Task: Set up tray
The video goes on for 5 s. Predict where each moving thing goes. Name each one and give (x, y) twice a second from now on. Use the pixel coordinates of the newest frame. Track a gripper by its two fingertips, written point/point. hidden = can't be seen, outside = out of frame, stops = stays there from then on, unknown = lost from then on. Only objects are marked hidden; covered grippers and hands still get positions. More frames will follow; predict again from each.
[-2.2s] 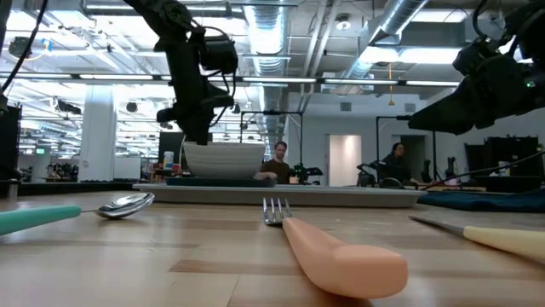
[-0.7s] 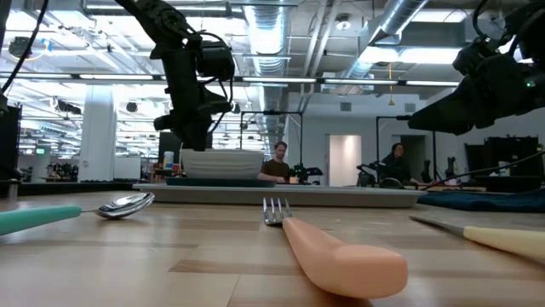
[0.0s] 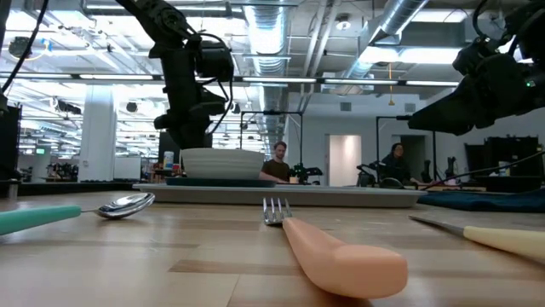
dark blue cloth napkin: (487, 201) (487, 201) (487, 201) (487, 201) (487, 201) (487, 201) (486, 201) (478, 193) (439, 149) (400, 106) (378, 87)
robot's left gripper: (194, 159)/(199, 159) (209, 129)/(213, 128) (241, 40)/(243, 36) outside outside outside outside outside outside outside outside
robot's right gripper: (411, 119)/(408, 126) (411, 119)/(408, 126) (404, 87)/(401, 99) (415, 131)/(416, 134) (493, 159)/(485, 162) (515, 200)/(497, 196) (523, 223)/(505, 218) (501, 214)/(500, 214) (437, 132)/(437, 132) (399, 55)/(399, 55) (397, 6)/(397, 6)

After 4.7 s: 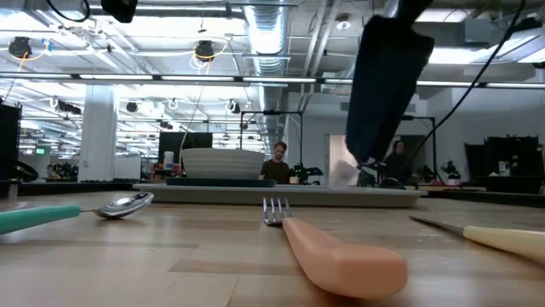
dark blue cloth napkin: (384, 89) (374, 85) (350, 110) (318, 129) (333, 150) (329, 142) (326, 157) (325, 180) (321, 186) stops
robot's left gripper: outside outside outside outside outside outside outside (139, 3)/outside stops
robot's right gripper: (397, 35)/(396, 35) (379, 18)/(379, 18) (350, 84)/(350, 84) (328, 92)/(328, 92) (348, 128)/(348, 128) (340, 109)/(340, 109) (331, 132)/(331, 132) (329, 182)/(329, 182) (322, 188)/(322, 188) (328, 195)/(328, 195) (327, 196)/(327, 196)

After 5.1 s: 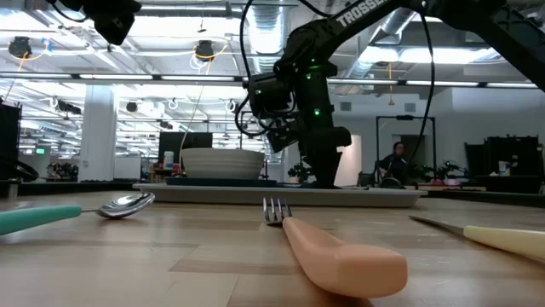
robot's right gripper: (326, 197)/(326, 197) (326, 197)/(325, 196) (325, 188)/(319, 186) (323, 168)/(316, 166) (317, 172)/(316, 171) (319, 187)/(317, 186) (323, 194)/(322, 193) (328, 200)/(330, 198) (329, 200)/(330, 198) (316, 153)/(317, 153) (347, 117)/(346, 123)

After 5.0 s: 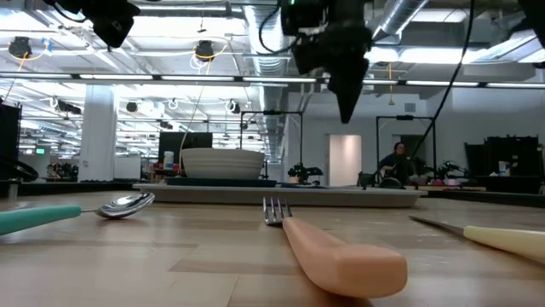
robot's left gripper: (138, 9)/outside (160, 28)/(152, 19) (177, 32)/(170, 24) (171, 6)/(171, 3) outside outside outside outside outside outside outside
robot's right gripper: (347, 117)/(346, 123) (397, 94)/(386, 102) (292, 39)/(305, 60) (279, 54)/(300, 77) (284, 53)/(301, 74) (290, 88)/(308, 106) (277, 110)/(302, 126) (279, 128)/(311, 146) (275, 141)/(305, 156) (261, 209)/(292, 221) (276, 240)/(308, 249)

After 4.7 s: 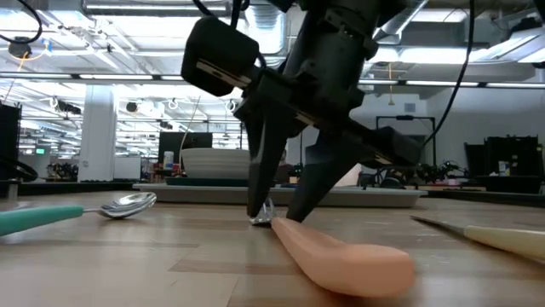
fork with peach handle: (329, 252) (330, 252) (381, 250) (423, 247) (419, 219) (405, 175) (384, 142) (340, 158) (314, 167) (316, 174) (317, 181)
robot's right gripper: (257, 223)/(289, 234) (289, 245)/(320, 251) (313, 248)/(332, 251) (336, 248)/(338, 248) (321, 224)/(322, 224) (310, 183)/(310, 183) (337, 153)/(337, 153) (323, 163)/(323, 163) (305, 167)/(305, 167) (308, 177)/(308, 177) (314, 188)/(314, 188)

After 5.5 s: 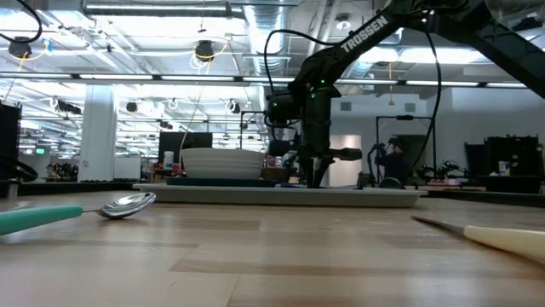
robot's right gripper: (312, 194)/(312, 194) (308, 194)/(314, 195) (298, 177)/(306, 178) (312, 147)/(319, 147) (182, 85)/(192, 93) (176, 123)/(187, 131) (151, 155)/(164, 162) (148, 181)/(160, 188) (139, 186)/(152, 193) (139, 185)/(152, 193) (129, 223)/(143, 230)

